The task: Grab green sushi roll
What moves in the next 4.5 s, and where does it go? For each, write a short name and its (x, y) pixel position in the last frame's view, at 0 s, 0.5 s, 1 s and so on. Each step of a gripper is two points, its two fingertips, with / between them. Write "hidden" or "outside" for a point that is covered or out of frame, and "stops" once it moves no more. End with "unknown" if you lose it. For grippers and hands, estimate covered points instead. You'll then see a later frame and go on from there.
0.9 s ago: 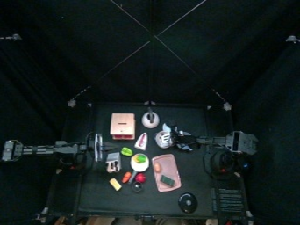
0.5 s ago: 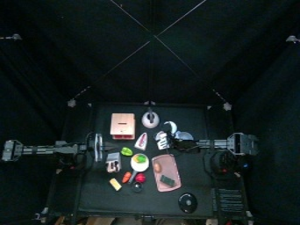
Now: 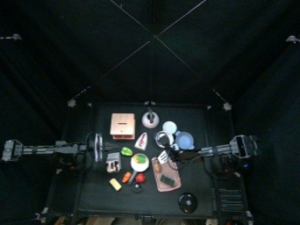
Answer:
robot's right gripper: (154, 156)/(160, 150) (162, 158)/(169, 154) (164, 175)/(170, 167) (162, 184)/(166, 175) (161, 186)/(165, 177) (161, 185)/(164, 176) (164, 187)/(168, 177) stops

